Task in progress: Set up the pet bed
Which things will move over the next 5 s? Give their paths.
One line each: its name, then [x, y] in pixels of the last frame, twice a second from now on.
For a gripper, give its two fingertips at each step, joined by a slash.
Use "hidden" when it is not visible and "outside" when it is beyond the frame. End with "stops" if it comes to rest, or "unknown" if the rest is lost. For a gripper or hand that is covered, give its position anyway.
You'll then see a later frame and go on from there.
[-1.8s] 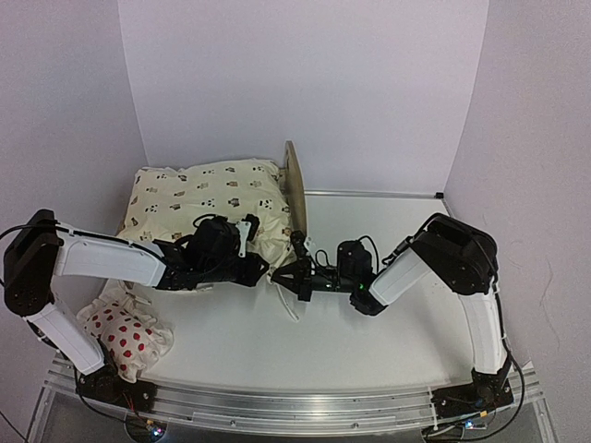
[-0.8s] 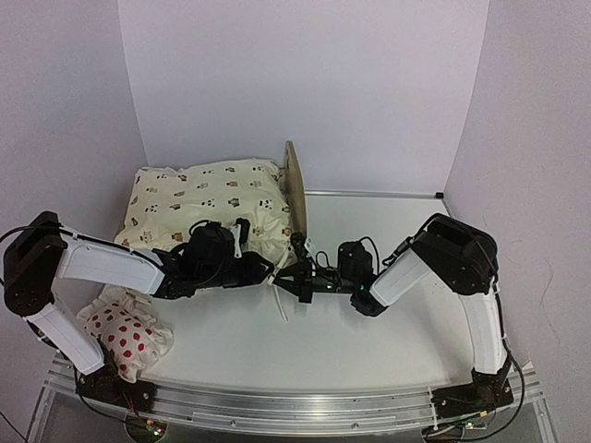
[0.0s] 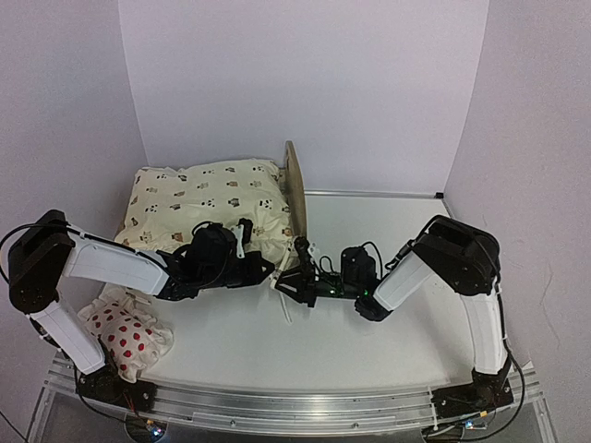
wooden pet bed frame: [214, 223] [214, 223] [214, 223] [214, 223] [215, 224] [216, 225] [216, 225] [216, 225] [216, 225] [219, 226] [234, 229]
cream animal-print ruffled cushion: [209, 220] [209, 220] [209, 220] [209, 220] [209, 220] [211, 222] [211, 222] [211, 222] [211, 222] [213, 224] [228, 231]
robot's left gripper: [272, 267]/[272, 267] [272, 268]/[273, 268] [273, 269]/[274, 269] [275, 264]/[275, 264] [293, 198]/[293, 198] [272, 188]/[272, 188] [251, 168]/[253, 169] [215, 160]/[240, 162] [156, 183]/[195, 182] [153, 195]/[189, 192] [159, 199]/[192, 196]
robot's right gripper: [274, 282]/[277, 277] [298, 294]/[309, 284] [280, 297]/[294, 287] [289, 308]/[289, 308] [325, 313]/[325, 313] [321, 317]/[321, 317] [321, 326]/[328, 320] [287, 249]/[310, 239] [282, 230]/[316, 215] [290, 218]/[307, 212] [325, 218]/[330, 217]

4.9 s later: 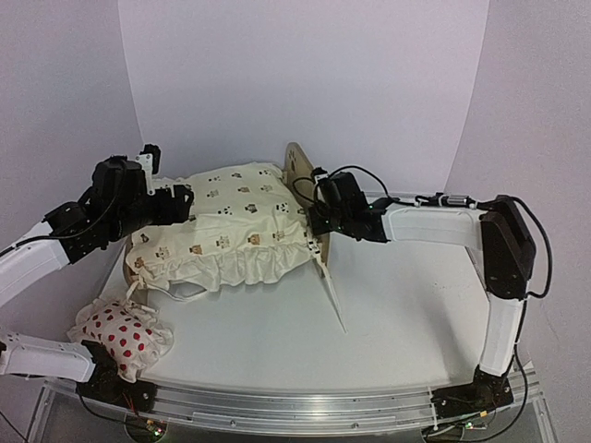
wooden pet bed frame: [229, 229] [255, 231] [257, 231] [257, 231] [257, 230] [274, 233] [320, 226] [335, 223] [336, 222] stops
cream animal-print ruffled cushion: [223, 230] [248, 234] [245, 232] [245, 232] [248, 226] [272, 223] [315, 218] [327, 215] [327, 215] stops
robot's left gripper: [158, 198]/[192, 196] [164, 201]/[198, 201] [150, 179]/[176, 175] [145, 201]/[168, 198] [144, 212]/[167, 207] [175, 230]/[196, 224] [247, 264]/[266, 256] [259, 260]/[286, 257] [222, 228]/[249, 226] [248, 220]/[263, 210] [263, 224]/[270, 210]
robot's right gripper: [314, 215]/[320, 214] [341, 203]/[367, 195] [358, 208]/[388, 207] [296, 282]/[312, 279] [282, 279]/[297, 278] [336, 252]/[352, 255] [394, 222]/[426, 225] [393, 227]/[425, 235] [316, 263]/[350, 260] [332, 274]/[366, 268] [336, 273]/[369, 268]

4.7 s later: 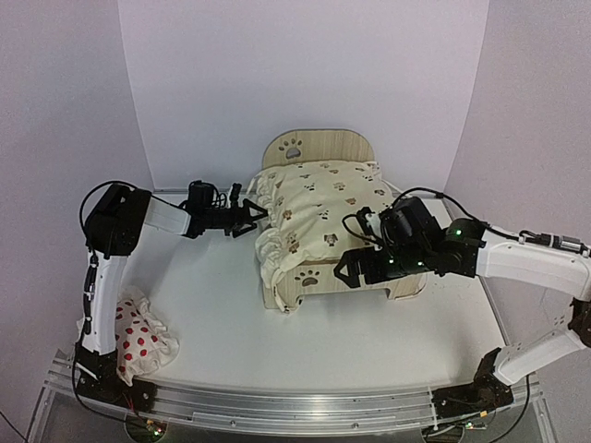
wooden pet bed frame: [336, 222] [343, 222] [347, 222] [348, 222] [350, 222] [351, 223] [348, 228] [352, 248] [358, 266] stops
cream animal-print ruffled cushion: [327, 215] [335, 215] [340, 215] [340, 215] [342, 215] [344, 216] [343, 225] [347, 249] [354, 269] stops
robot's left gripper: [257, 225]/[267, 213] [270, 224]/[275, 210] [286, 228]/[288, 212] [293, 228]/[294, 215] [288, 228]/[296, 217] [292, 227]/[303, 217] [292, 237]/[305, 228] [290, 271]/[306, 263] [283, 277]/[308, 277] [258, 202]/[290, 219] [269, 164]/[287, 183]
robot's right gripper: [336, 273]/[369, 267] [336, 274]/[369, 268] [335, 275]/[369, 269] [335, 277]/[368, 271] [347, 270]/[381, 263] [354, 278]/[387, 270] [358, 274]/[392, 266] [369, 277]/[403, 270] [375, 282]/[409, 276] [373, 279]/[408, 271] [375, 279]/[408, 270]

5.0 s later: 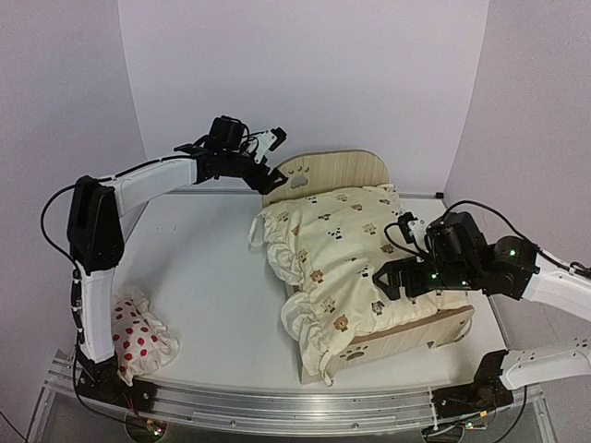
wooden pet bed frame: [358, 266] [358, 266] [363, 268] [350, 260] [311, 240] [291, 230] [293, 234] [296, 238] stops
cream animal-print ruffled cushion: [354, 269] [354, 269] [358, 269] [346, 260] [317, 235] [303, 222] [307, 226] [312, 229] [312, 229] [313, 228] [317, 224]
robot's left gripper: [267, 163]/[286, 181] [276, 172]/[285, 185] [281, 180]/[282, 182] [260, 185]/[262, 187] [212, 203]/[215, 204] [195, 228]/[199, 228] [195, 235]/[199, 234] [192, 247]/[211, 245] [183, 242]/[203, 240] [169, 238]/[197, 236] [179, 235]/[198, 235]
robot's right gripper: [375, 279]/[408, 270] [374, 284]/[406, 275] [370, 288]/[403, 278] [373, 258]/[407, 249] [366, 268]/[400, 258] [342, 285]/[373, 274] [266, 305]/[286, 286] [224, 311]/[239, 292] [227, 307]/[232, 301] [214, 272]/[214, 272] [211, 206]/[211, 206]

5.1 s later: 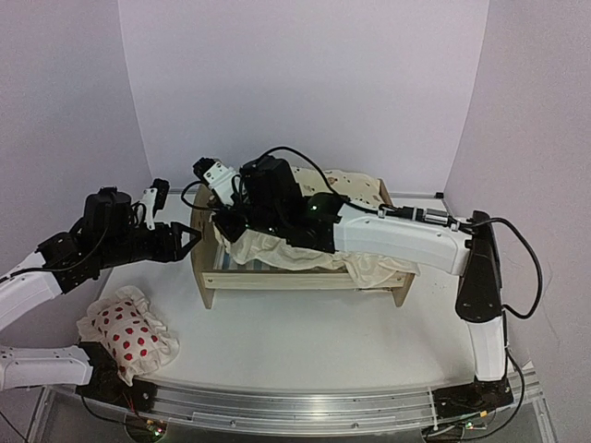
cream animal-print ruffled cushion: [318, 223] [319, 221] [321, 221] [321, 221] [321, 220] [322, 218] [318, 225] [312, 237] stops
robot's left gripper: [181, 235]/[200, 235] [211, 220]/[227, 222] [226, 215]/[241, 218] [230, 208]/[235, 209] [212, 194]/[216, 194] [201, 180]/[205, 181] [200, 180]/[203, 180] [193, 194]/[216, 199] [194, 206]/[214, 211] [189, 209]/[208, 212] [182, 214]/[201, 217]
robot's right gripper: [213, 204]/[213, 204] [235, 188]/[235, 188] [241, 179]/[241, 179] [244, 181]/[244, 181] [244, 193]/[244, 193] [235, 203]/[236, 202] [226, 195]/[229, 195] [229, 232]/[232, 232] [228, 256]/[243, 249] [229, 303]/[245, 275] [234, 286]/[247, 252]

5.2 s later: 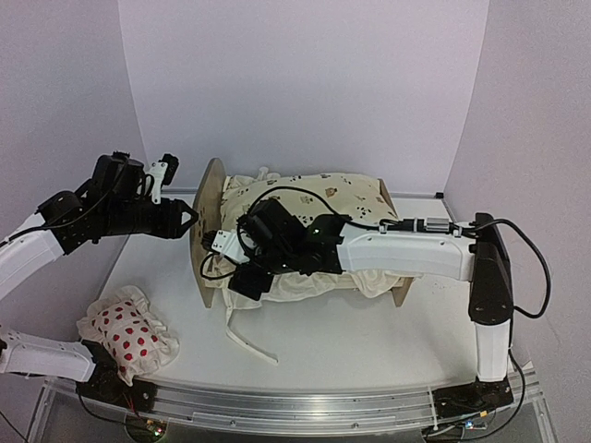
robot's left gripper: [179, 214]/[197, 217] [177, 223]/[195, 227] [177, 223]/[195, 226] [181, 224]/[197, 227] [186, 223]/[201, 225] [188, 230]/[203, 231] [191, 231]/[205, 232] [192, 233]/[207, 234] [192, 232]/[208, 233] [182, 229]/[201, 230] [153, 233]/[182, 233]
robot's right gripper: [232, 284]/[245, 249] [229, 278]/[243, 243] [234, 278]/[242, 259] [239, 256]/[239, 255] [239, 227]/[239, 227] [234, 223]/[235, 223] [245, 209]/[245, 209] [228, 249]/[231, 244] [223, 261]/[236, 239] [203, 297]/[215, 280] [211, 312]/[221, 306]

